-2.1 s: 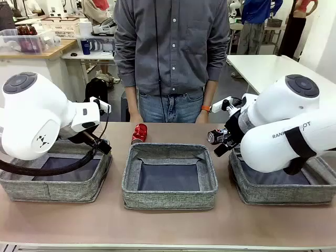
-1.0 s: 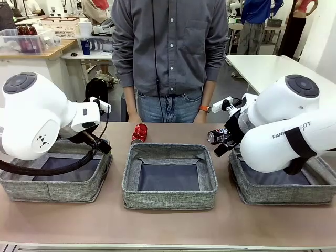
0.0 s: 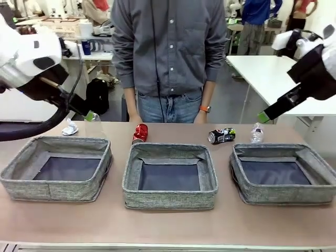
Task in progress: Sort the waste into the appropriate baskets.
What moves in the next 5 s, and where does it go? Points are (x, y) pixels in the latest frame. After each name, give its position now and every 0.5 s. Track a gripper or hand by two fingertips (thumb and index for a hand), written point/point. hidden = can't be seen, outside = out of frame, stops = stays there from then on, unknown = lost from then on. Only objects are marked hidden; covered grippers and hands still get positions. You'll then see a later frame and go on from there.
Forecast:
hand on the left: (141, 126)/(136, 133) (141, 126)/(136, 133) (143, 124)/(139, 131) (138, 120)/(132, 126) (120, 117)/(109, 122) (102, 114)/(85, 118) (95, 112)/(75, 117) stops
robot's left gripper: (87, 117)/(65, 107) (92, 116)/(82, 120) (56, 101)/(58, 121) (54, 99)/(57, 120) (54, 100)/(57, 121) (54, 100)/(57, 121) (53, 100)/(56, 121) (36, 129)/(25, 131) (29, 135)/(13, 130) (38, 124)/(24, 118) (61, 114)/(49, 108)
robot's right gripper: (280, 104)/(260, 116) (262, 121)/(251, 115) (272, 112)/(282, 83) (273, 115)/(283, 85) stops

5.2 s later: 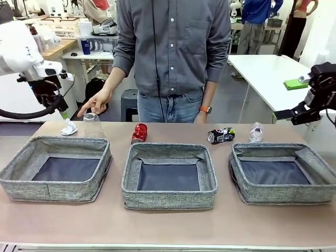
crumpled white paper: (69, 128) (69, 128) (69, 128) (69, 128) (69, 128) (69, 128) (68, 128) (68, 128) (67, 129) (66, 129) (45, 125)
hand on the right: (194, 128)/(197, 134) (193, 128)/(197, 134) (193, 128)/(196, 134) (193, 128)/(197, 134) (193, 128)/(197, 134) (193, 128)/(197, 134) (193, 128)/(197, 134) (193, 128)/(197, 134) (192, 127)/(196, 134) (191, 127)/(195, 134) (187, 127)/(191, 134)
robot's left gripper: (65, 118)/(53, 113) (68, 128)/(55, 125) (70, 132)/(56, 130) (71, 126)/(55, 124) (72, 126)/(56, 124) (75, 131)/(60, 129) (74, 134)/(62, 132) (70, 135)/(67, 135) (70, 135)/(68, 135) (68, 136)/(66, 136) (49, 131)/(47, 131)

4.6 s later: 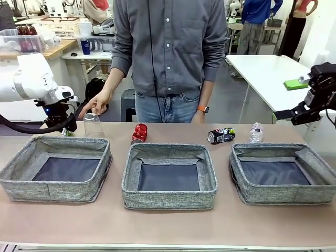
crumpled white paper: (66, 129) (40, 120) (28, 93) (68, 75) (108, 57) (141, 42) (147, 40) stops
hand on the left: (97, 113)/(79, 117) (102, 116)/(91, 118) (126, 125)/(121, 131) (129, 125)/(124, 132) (132, 125)/(127, 132) (135, 125)/(130, 132) (138, 125)/(134, 131) (138, 124)/(134, 131) (138, 124)/(134, 131) (143, 117)/(140, 123) (170, 103)/(162, 115)
hand on the right: (191, 127)/(194, 134) (186, 127)/(190, 134) (183, 125)/(187, 132) (185, 125)/(189, 132) (188, 125)/(191, 132) (190, 126)/(194, 132) stops
robot's left gripper: (67, 136)/(65, 136) (41, 127)/(39, 126) (25, 105)/(22, 104) (42, 99)/(40, 99) (120, 60)/(116, 61) (147, 50)/(143, 50) (152, 49)/(148, 49) stops

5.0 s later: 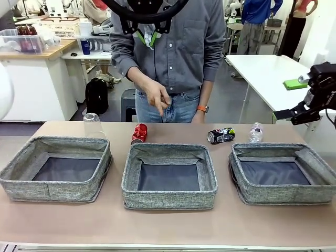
crumpled white paper: (149, 39) (149, 39) (162, 53) (174, 77) (165, 136) (167, 150) (170, 158) (181, 182) stops
hand on the left: (170, 103)/(162, 115) (171, 112)/(161, 128) (171, 113)/(161, 129) (171, 114)/(161, 130) (169, 114)/(160, 130) (169, 114)/(160, 130) (167, 114)/(158, 129) (162, 114)/(154, 128) (158, 116)/(151, 129) (154, 118)/(147, 130) (150, 120)/(144, 130)
robot's left gripper: (152, 49)/(148, 49) (152, 49)/(148, 49) (157, 53)/(154, 53) (178, 86)/(175, 87) (165, 145)/(162, 145) (174, 159)/(165, 159) (178, 155)/(160, 155) (182, 150)/(154, 149) (182, 122)/(154, 125) (181, 120)/(153, 123) (181, 116)/(154, 121)

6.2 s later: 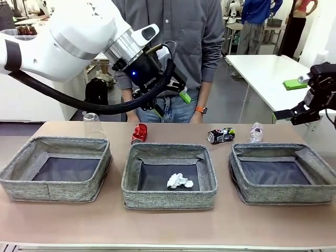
hand on the right: (190, 127)/(193, 134) (190, 127)/(194, 134) (190, 127)/(193, 134) (188, 127)/(192, 134) (187, 126)/(192, 133) (187, 124)/(192, 131) (193, 112)/(204, 121) (198, 106)/(214, 117) (200, 106)/(216, 119) stops
robot's left gripper: (188, 105)/(164, 116) (189, 103)/(166, 115) (163, 84)/(144, 103) (86, 63)/(93, 95) (73, 70)/(84, 102) stops
robot's right gripper: (275, 116)/(284, 86) (275, 116)/(284, 86) (275, 116)/(284, 86) (275, 116)/(284, 86) (275, 115)/(284, 86) (275, 115)/(284, 86) (275, 115)/(284, 86) (275, 115)/(284, 86) (273, 120)/(278, 95) (255, 118)/(253, 121) (250, 110)/(253, 127)

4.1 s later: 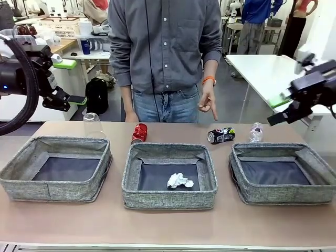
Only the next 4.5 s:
robot's right gripper: (269, 122)/(270, 103) (253, 118)/(253, 125) (250, 113)/(253, 130) (234, 108)/(239, 125) (227, 119)/(231, 133) (227, 122)/(231, 136) (226, 125)/(229, 139) (221, 128)/(223, 142) (220, 134)/(222, 143) (222, 137)/(223, 142)

